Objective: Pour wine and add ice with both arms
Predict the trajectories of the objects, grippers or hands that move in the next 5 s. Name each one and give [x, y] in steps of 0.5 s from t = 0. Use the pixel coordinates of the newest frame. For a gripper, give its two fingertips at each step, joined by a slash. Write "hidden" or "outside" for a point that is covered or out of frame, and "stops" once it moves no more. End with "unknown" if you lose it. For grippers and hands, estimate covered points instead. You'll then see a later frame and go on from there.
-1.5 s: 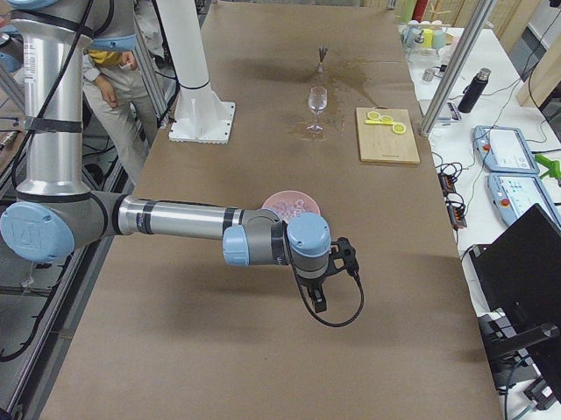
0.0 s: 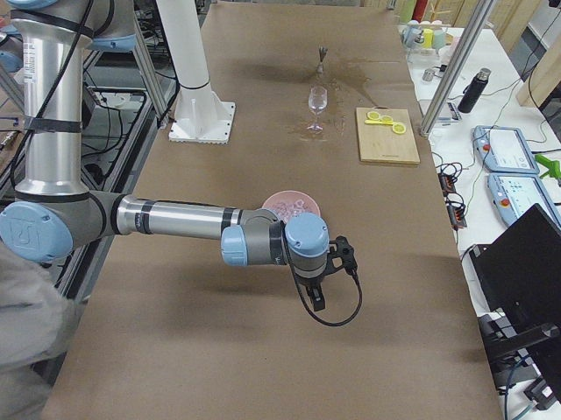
robot's left gripper: outside [318, 2]/[314, 6] [324, 13]/[319, 19] [325, 23]/[322, 27] [323, 34]/[319, 39] [320, 41]/[315, 46] [318, 47]/[314, 54] [319, 55]/[317, 62] [321, 56]/[320, 64] [323, 59]/[322, 68] [324, 62]/[323, 69]

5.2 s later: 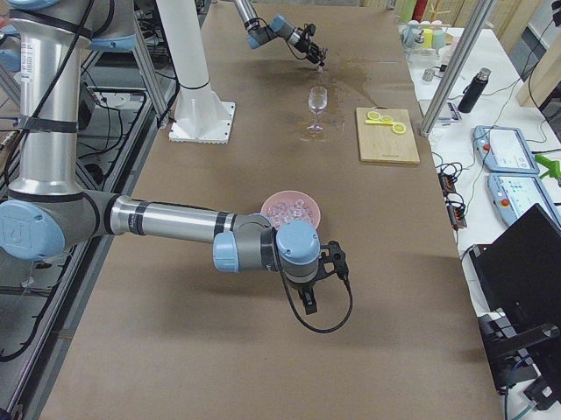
steel jigger: [322, 60] [322, 59] [321, 59] [321, 59] [324, 60] [327, 61] [329, 62] [329, 64] [327, 68] [325, 70] [324, 72]
robot's left gripper: [324, 62]/[323, 69] [325, 65]/[324, 67] [325, 65]/[324, 66] [324, 67]/[323, 68] [326, 70]/[325, 72] [330, 70]/[328, 72] [331, 69]/[329, 70] [334, 70]/[332, 73] [335, 72]/[333, 75] [328, 79]/[325, 83] [327, 80]/[325, 84]

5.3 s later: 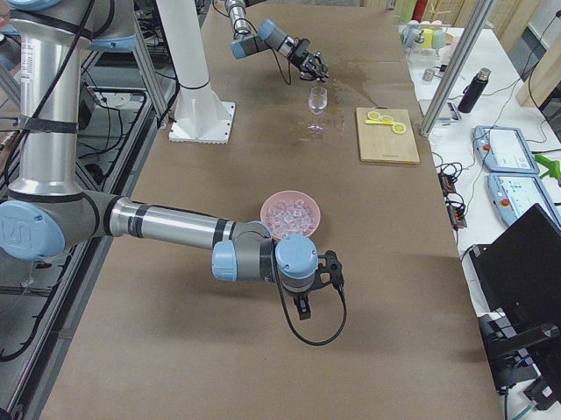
steel jigger: [323, 73] [323, 75] [323, 76] [324, 76] [326, 76] [327, 73] [327, 71] [327, 69] [326, 68] [327, 63] [327, 57]
robot's left gripper: [328, 81]/[325, 85] [329, 81]/[326, 86] [329, 83]/[327, 87] [331, 82]/[328, 86] [332, 80]/[329, 84] [333, 78]/[330, 82] [333, 75]/[330, 78] [333, 73]/[330, 77] [332, 71]/[329, 75] [333, 68]/[330, 71] [333, 61]/[331, 65]

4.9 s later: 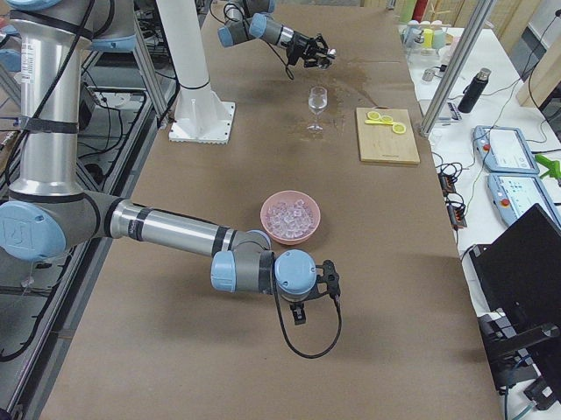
steel jigger: [328, 58] [324, 54] [323, 50] [328, 45] [329, 45] [330, 46] [331, 47] [331, 50] stops
robot's left gripper: [334, 61]/[331, 66] [330, 60]/[328, 65] [325, 55]/[324, 58] [331, 51]/[330, 54] [330, 53]/[330, 55] [330, 54]/[330, 56] [332, 53]/[333, 55] [333, 56]/[334, 58] [333, 57]/[333, 60] [332, 49]/[332, 57] [320, 35]/[319, 43]
robot's right gripper: [291, 281]/[298, 313] [296, 278]/[304, 309] [302, 270]/[314, 300] [303, 265]/[316, 295] [300, 261]/[313, 290] [299, 261]/[312, 290] [298, 261]/[311, 290] [299, 259]/[312, 289] [300, 259]/[313, 288] [300, 259]/[313, 288] [305, 254]/[316, 284]

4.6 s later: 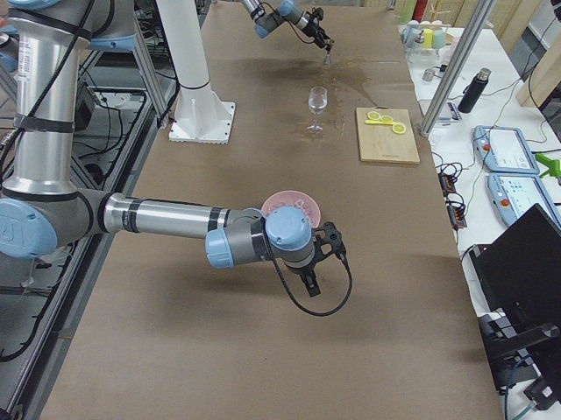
clear ice cube: hidden hidden hidden [293, 221] [293, 221] [293, 221] [293, 221] [293, 221] [293, 221] [293, 221] [295, 205]
robot's left gripper: [329, 45]/[329, 54] [318, 32]/[317, 39] [320, 13]/[320, 18] [317, 2]/[318, 7] [315, 1]/[317, 7] [316, 1]/[317, 6] stops
robot's right gripper: [301, 258]/[313, 288] [307, 251]/[318, 281] [311, 234]/[318, 262] [307, 213]/[311, 240] [291, 198]/[300, 219] [284, 202]/[292, 219] [282, 207]/[290, 222] [282, 210]/[289, 224] [282, 213]/[289, 226] [283, 217]/[289, 226] [288, 218]/[292, 223]

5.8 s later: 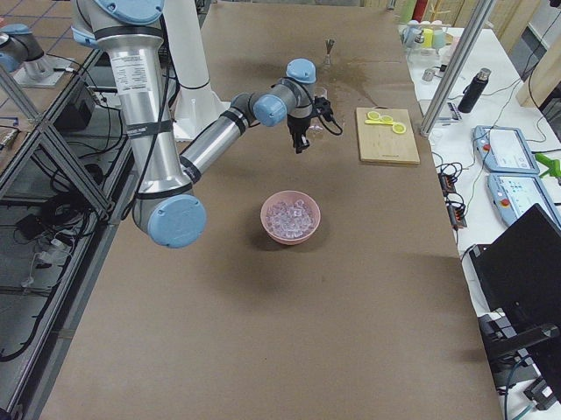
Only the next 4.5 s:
clear ice cube: [302, 150] [305, 120] [308, 91] [311, 86] [315, 88] [318, 90] hidden hidden hidden [317, 106]
robot's right gripper: [296, 148]/[298, 153] [296, 102]/[297, 107] [305, 85]/[306, 89] [313, 83]/[313, 87] [317, 85]/[317, 89] [317, 81]/[318, 92] [320, 91]/[320, 104] [318, 138]/[322, 157] [313, 210]/[321, 235] [304, 257]/[314, 286]

